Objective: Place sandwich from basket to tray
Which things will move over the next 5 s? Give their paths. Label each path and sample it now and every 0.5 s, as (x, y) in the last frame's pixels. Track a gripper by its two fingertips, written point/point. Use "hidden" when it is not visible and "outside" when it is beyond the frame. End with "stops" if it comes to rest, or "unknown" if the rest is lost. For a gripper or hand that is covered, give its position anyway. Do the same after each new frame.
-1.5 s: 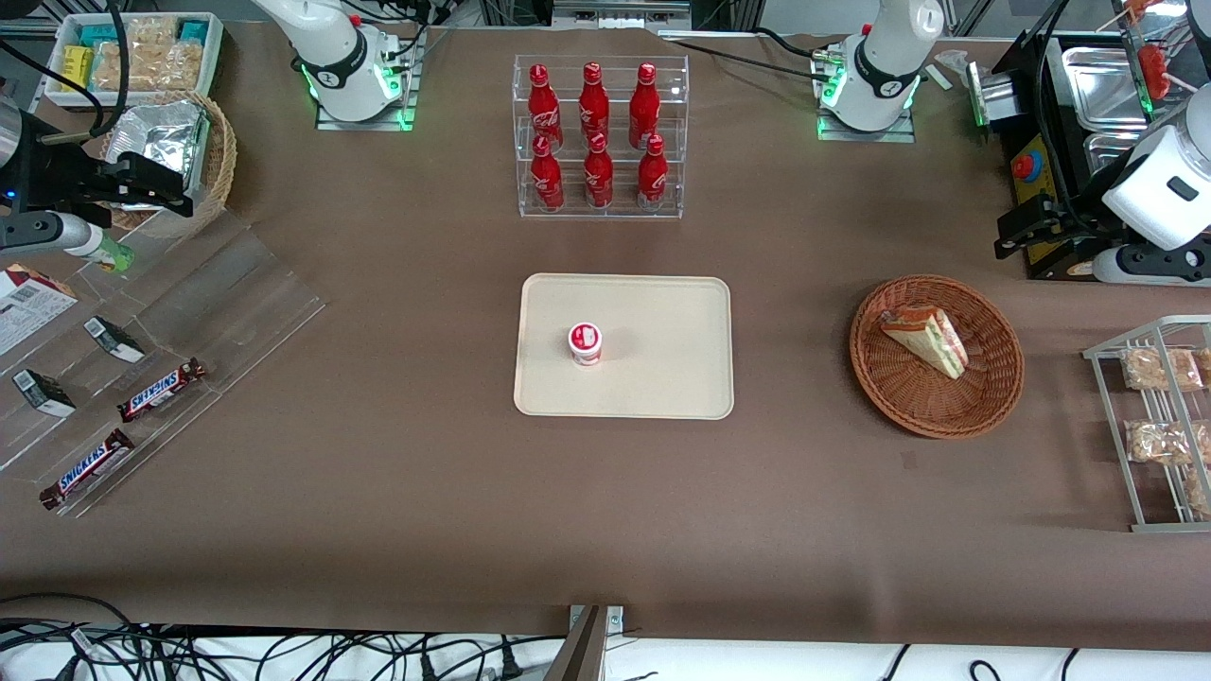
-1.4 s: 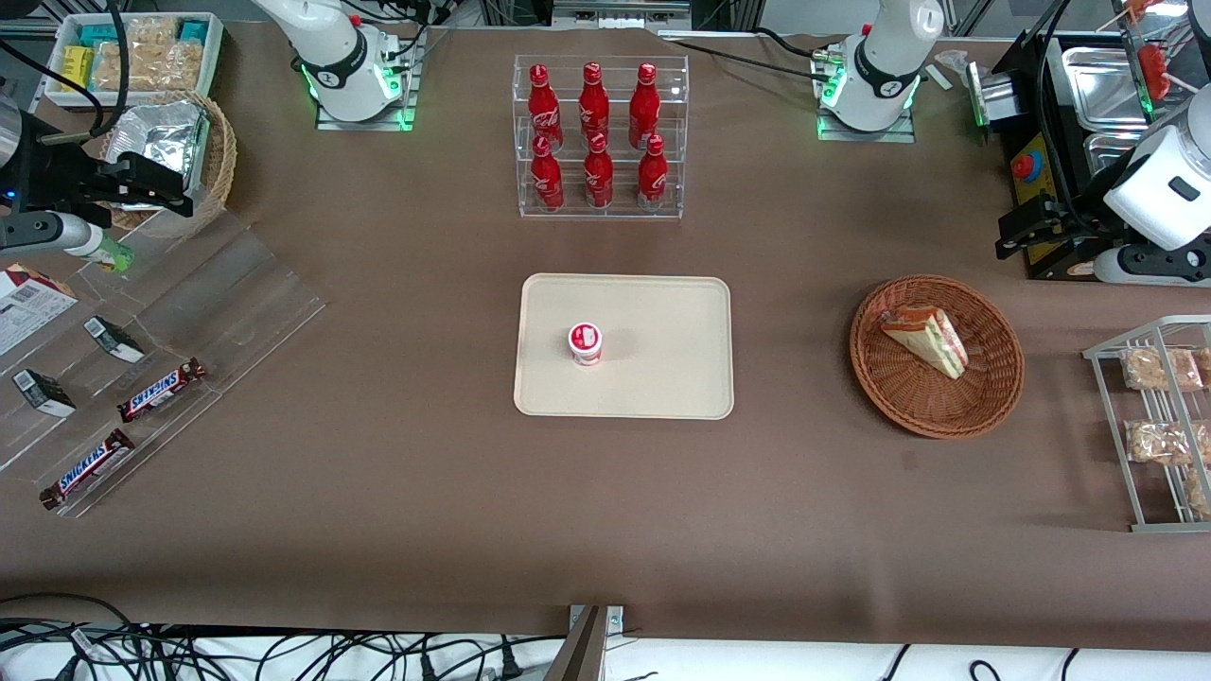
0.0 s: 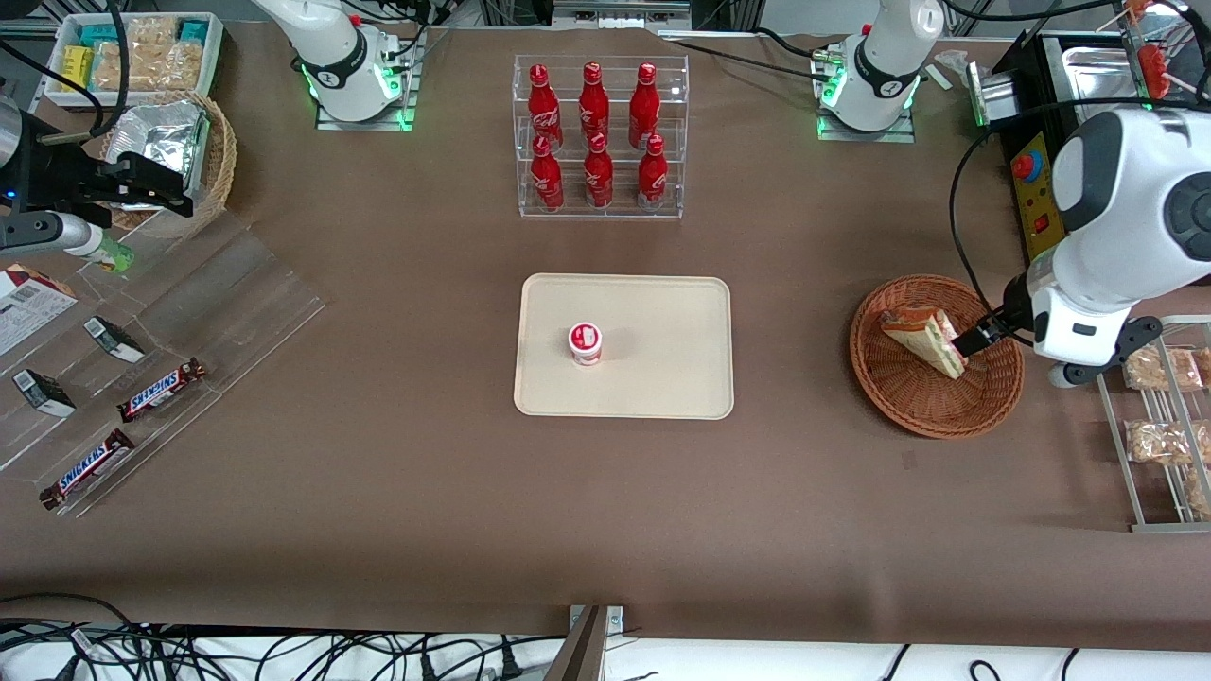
wrapped triangular sandwich: (925, 339) (925, 339) (925, 339) (925, 339) (925, 339) (926, 340) (937, 342) (971, 342) (969, 339) (879, 327) (806, 317)
gripper: (960, 346)/(1010, 313) (951, 357)/(990, 322) (925, 352)/(959, 320) (915, 346)/(948, 315) (914, 346)/(947, 315) (920, 346)/(948, 319) (929, 342)/(939, 332) (977, 340)/(985, 334) (981, 331)/(992, 327) (869, 306)/(882, 306) (805, 292)/(817, 293)

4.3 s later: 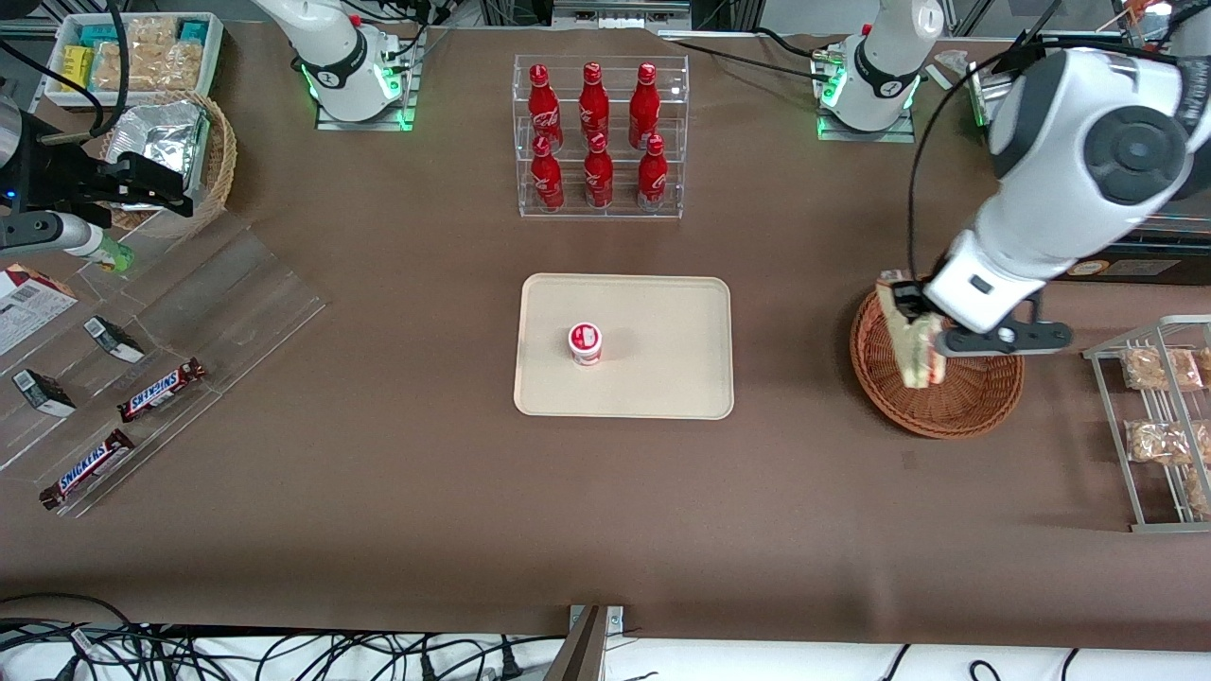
wrapped triangular sandwich: (912, 333) (817, 316) (783, 318) (728, 328) (698, 332) (689, 333) stops
gripper: (909, 317)/(922, 317) (812, 293)/(824, 293) (782, 292)/(793, 293) (723, 310)/(733, 311) (684, 317)/(694, 318) (681, 321)/(689, 322) (666, 328)/(705, 329) (673, 347)/(729, 338) (788, 334)/(850, 305) (878, 312)/(944, 287) (980, 295)/(1053, 283)

